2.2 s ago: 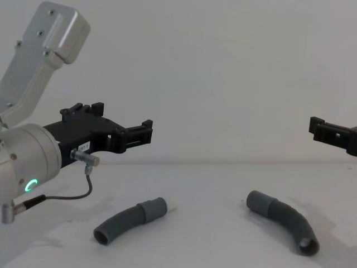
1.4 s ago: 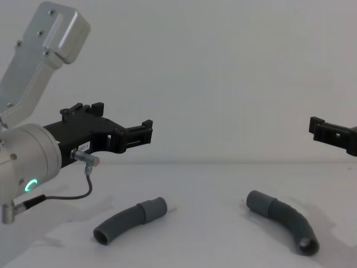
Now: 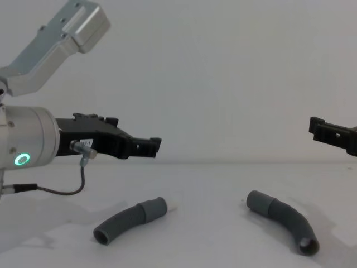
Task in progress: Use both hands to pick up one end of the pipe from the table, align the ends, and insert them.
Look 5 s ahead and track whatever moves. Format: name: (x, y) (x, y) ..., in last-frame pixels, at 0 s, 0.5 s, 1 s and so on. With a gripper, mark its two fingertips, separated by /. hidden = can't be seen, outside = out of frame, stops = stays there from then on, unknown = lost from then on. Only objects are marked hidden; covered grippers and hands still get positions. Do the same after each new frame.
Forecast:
robot's left gripper: (117, 123)/(158, 143) (117, 145)/(154, 169) (121, 160)/(155, 185) (121, 172)/(156, 196) (120, 180)/(155, 204) (120, 185)/(155, 208) (124, 189)/(158, 212) (127, 194)/(160, 216) (129, 197)/(158, 217) (136, 203)/(150, 212) (137, 203)/(149, 211)

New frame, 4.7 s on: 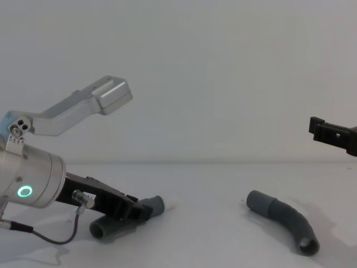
gray hose with white connector: (131, 214) (131, 214) (131, 214) (131, 214) (131, 214) (131, 214) (131, 214) (131, 214) (131, 214) (131, 214) (133, 204)
gray hose with open cuff: (287, 217) (287, 217) (287, 217) (287, 217) (287, 217) (287, 217) (287, 217) (287, 217) (287, 217) (289, 217) (292, 204)
robot's right gripper: (313, 124)/outside (313, 124)/outside (306, 132)/(356, 122) (285, 166)/(330, 150) (270, 192)/(312, 174) (272, 206)/(313, 188) (270, 217)/(311, 201) (267, 223)/(308, 206) (272, 223)/(301, 211) (281, 219)/(293, 214) (281, 219)/(293, 214)

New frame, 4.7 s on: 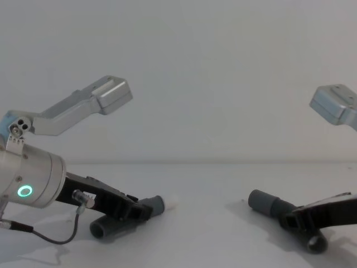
gray hose with white connector: (131, 214) (135, 197) (138, 179) (137, 158) (134, 150) (141, 143) (148, 138) (153, 140) (158, 142) (162, 145) (163, 145)
gray hose with open cuff: (291, 217) (293, 196) (295, 176) (301, 156) (308, 155) (308, 158) (307, 160) (309, 161) (313, 162) (312, 162) (309, 161)
robot's left gripper: (137, 203)/(149, 211) (138, 203)/(150, 211) (145, 171)/(156, 179) (143, 146)/(153, 156) (143, 139)/(150, 150) (149, 131)/(154, 144) (159, 124)/(162, 138) (164, 127)/(166, 141) (169, 130)/(171, 144) (172, 132)/(175, 146) (173, 133)/(175, 147)
robot's right gripper: (281, 219)/(293, 214) (282, 216)/(293, 212) (283, 183)/(294, 177) (290, 156)/(299, 149) (298, 159)/(305, 150) (297, 165)/(301, 154) (295, 168)/(298, 157) (297, 169)/(301, 157) (301, 171)/(303, 159) (301, 172)/(303, 160) (298, 171)/(300, 158)

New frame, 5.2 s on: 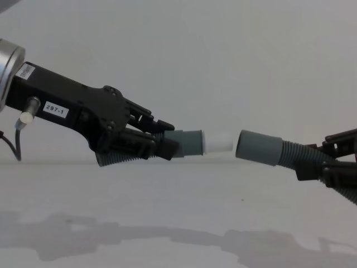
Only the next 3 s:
gray hose with open cuff: (308, 160) (304, 161) (301, 160) (299, 158) (295, 156) (292, 157) (292, 158)
robot's left gripper: (173, 133)/(175, 147) (173, 132)/(175, 147) (174, 132)/(176, 146) (173, 136)/(175, 151) (175, 139)/(177, 155) (179, 136)/(181, 152) (181, 134)/(182, 151)
robot's right gripper: (297, 169)/(299, 157) (293, 170)/(295, 157) (290, 169)/(293, 157) (288, 166)/(291, 154) (284, 165)/(287, 153) (278, 165)/(281, 153) (276, 166)/(278, 154)

